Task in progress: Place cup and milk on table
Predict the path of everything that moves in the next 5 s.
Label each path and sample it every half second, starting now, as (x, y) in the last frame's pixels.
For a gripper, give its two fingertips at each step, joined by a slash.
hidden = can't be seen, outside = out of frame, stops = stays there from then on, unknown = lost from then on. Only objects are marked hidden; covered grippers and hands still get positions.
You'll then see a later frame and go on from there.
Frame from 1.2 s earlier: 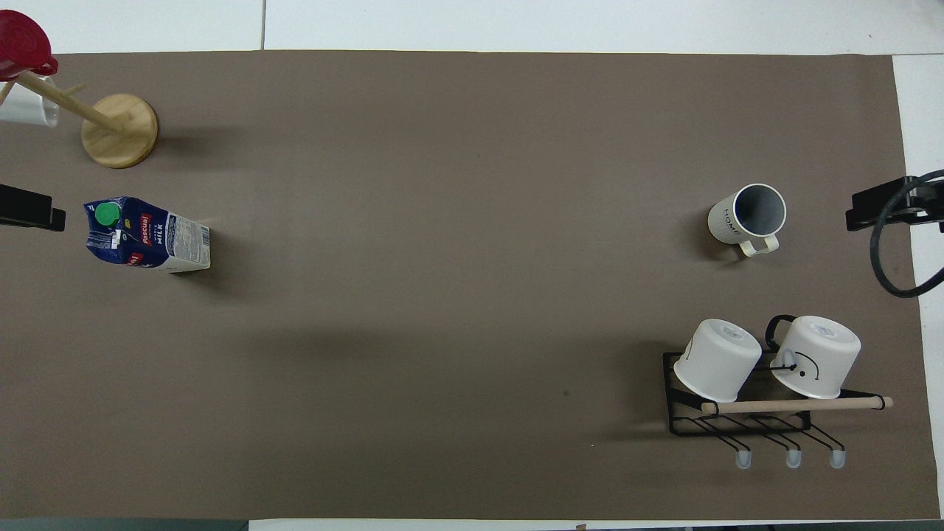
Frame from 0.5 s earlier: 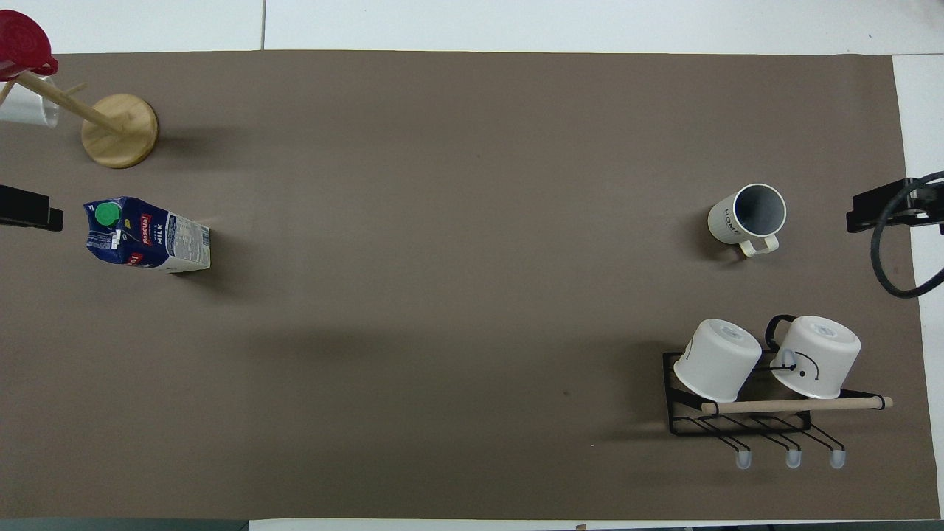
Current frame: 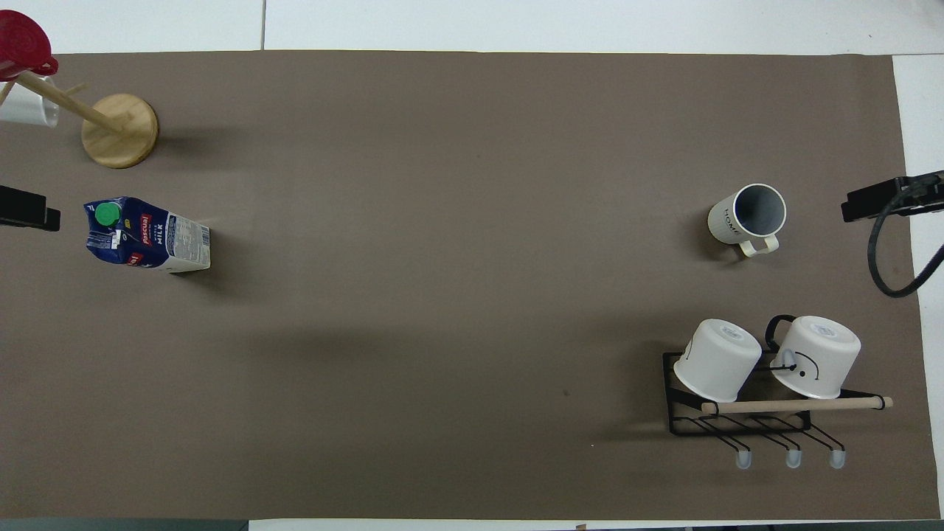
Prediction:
white mug with dark interior: (748, 218) (748, 218) (748, 218) (746, 219) (738, 216) (667, 198) (556, 222) (523, 238) (506, 251) stops
blue milk carton with green cap: (146, 236) (146, 236) (146, 236) (146, 236) (146, 236) (146, 236) (146, 236) (151, 230) (160, 223) (315, 227) (389, 230)
robot's left gripper: (47, 219)/outside (47, 221)/outside (45, 222)/outside (43, 222)/outside (48, 212)/outside (101, 211)/(30, 215) (131, 216)/(67, 222) (129, 220)/(95, 223) (145, 204)/(116, 208) (307, 209)/(278, 217) (406, 211)/(378, 220)
robot's right gripper: (933, 200)/(851, 211) (879, 165)/(817, 188) (812, 190)/(760, 210) (783, 198)/(746, 212) (762, 202)/(760, 203) (709, 182)/(706, 182) (572, 211)/(569, 212) (535, 234)/(532, 235) (529, 241)/(527, 242) (540, 233)/(521, 241) (645, 192)/(583, 207)

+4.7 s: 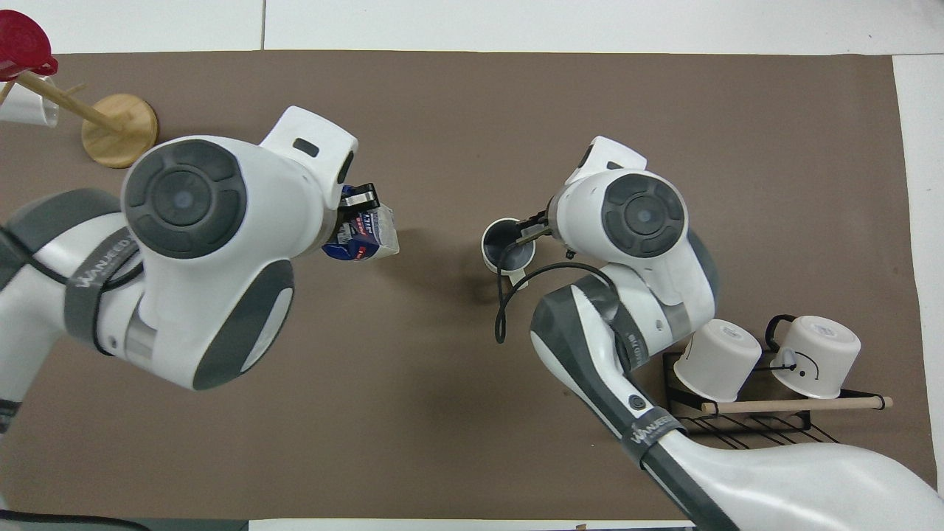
blue milk carton with green cap: (357, 227) (410, 231) hidden hidden (440, 235) stops
robot's left gripper: (354, 208)/(325, 217) (425, 211)/(398, 220) (450, 223)/(423, 230) (453, 224)/(423, 231) (464, 199)/(399, 218) (307, 155)/(233, 176) (130, 172)/(52, 185) (38, 204)/outside (22, 213)/outside stops
robot's right gripper: (577, 208)/(540, 221) (687, 190)/(620, 202) (849, 231)/(771, 226) outside/(867, 229) outside/(866, 217) outside/(864, 211) outside/(863, 214) outside/(862, 214) outside/(861, 207) stops

